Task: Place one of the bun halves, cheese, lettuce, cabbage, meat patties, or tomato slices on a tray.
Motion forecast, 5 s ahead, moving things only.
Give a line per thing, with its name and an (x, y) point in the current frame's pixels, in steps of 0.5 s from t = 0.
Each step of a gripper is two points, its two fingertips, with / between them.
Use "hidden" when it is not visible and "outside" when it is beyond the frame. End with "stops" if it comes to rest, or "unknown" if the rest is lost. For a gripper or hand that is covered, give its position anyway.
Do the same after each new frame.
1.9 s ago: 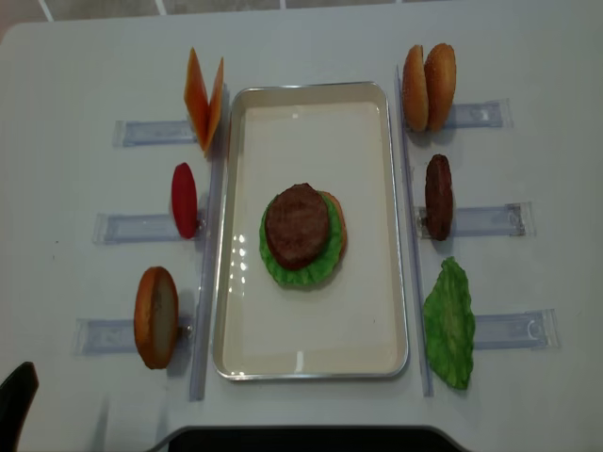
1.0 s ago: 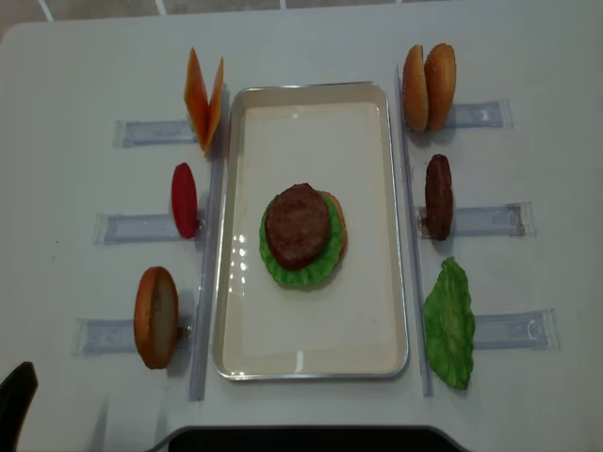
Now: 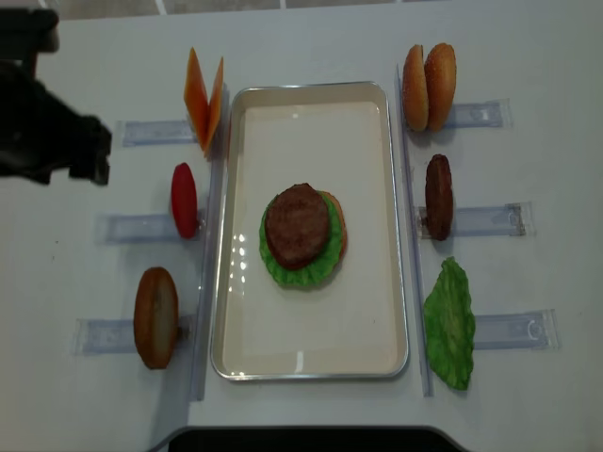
orange cheese slice: (215, 106) (215, 106) (215, 106) (215, 106) (213, 106) (214, 84) (211, 91) (193, 191) (267, 169) (292, 161) (294, 184)
black robot gripper: (45, 183)/(103, 184) (94, 89)/(144, 86) (150, 53)/(197, 50) (193, 69)/(241, 66) (205, 93)/(236, 91) (210, 81)/(218, 82) (204, 87)/(212, 87) (187, 192)/(194, 191) (262, 173)/(265, 176) (287, 164)/(288, 170) (289, 185)/(289, 191)

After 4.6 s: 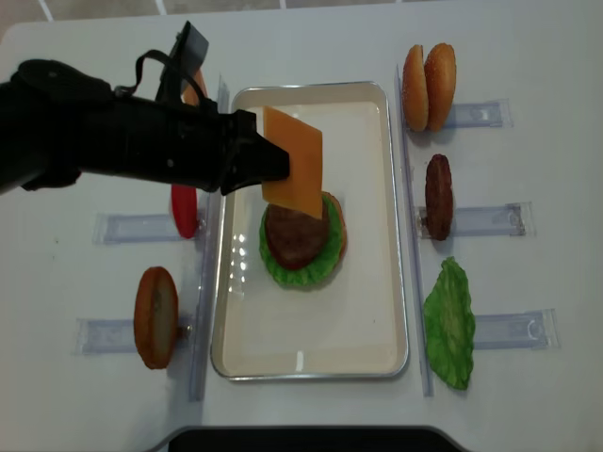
orange cheese slice: (292, 162) (294, 189) (296, 213) (294, 220) (290, 230) stops
black robot gripper: (287, 165)/(287, 170) (289, 190)/(289, 196) (291, 213)/(290, 219) (284, 214)/(282, 220) (260, 184)/(253, 191) (184, 164)/(198, 167) (75, 157)/(119, 153) (16, 199)/(63, 190) (0, 250)/(50, 244) (0, 280)/(45, 276) (2, 351)/(54, 352)

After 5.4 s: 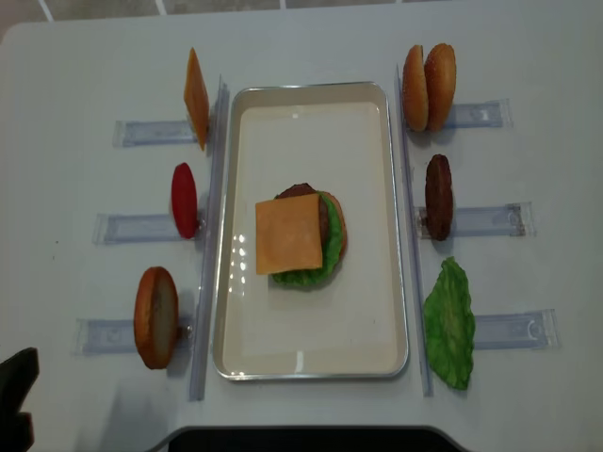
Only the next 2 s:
black robot gripper: (0, 352)/(34, 349) (0, 363)/(12, 361) stops

